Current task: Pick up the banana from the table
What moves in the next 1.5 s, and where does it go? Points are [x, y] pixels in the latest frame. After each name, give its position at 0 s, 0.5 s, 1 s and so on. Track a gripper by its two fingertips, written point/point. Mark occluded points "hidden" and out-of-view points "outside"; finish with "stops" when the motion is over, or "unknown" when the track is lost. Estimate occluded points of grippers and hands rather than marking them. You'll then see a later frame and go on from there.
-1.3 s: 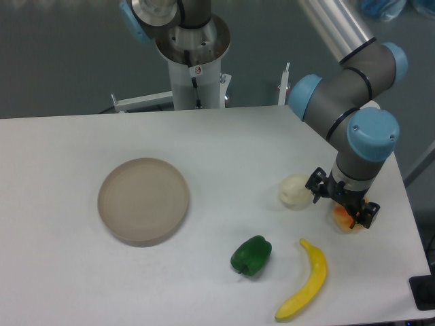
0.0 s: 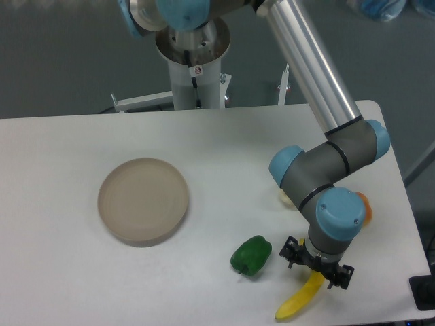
yellow banana: [308, 283] [305, 282] [305, 270] [310, 258]
robot gripper: [289, 268]/[329, 289] [293, 274]/[322, 289] [303, 268]/[319, 276] [309, 256]/[324, 264]

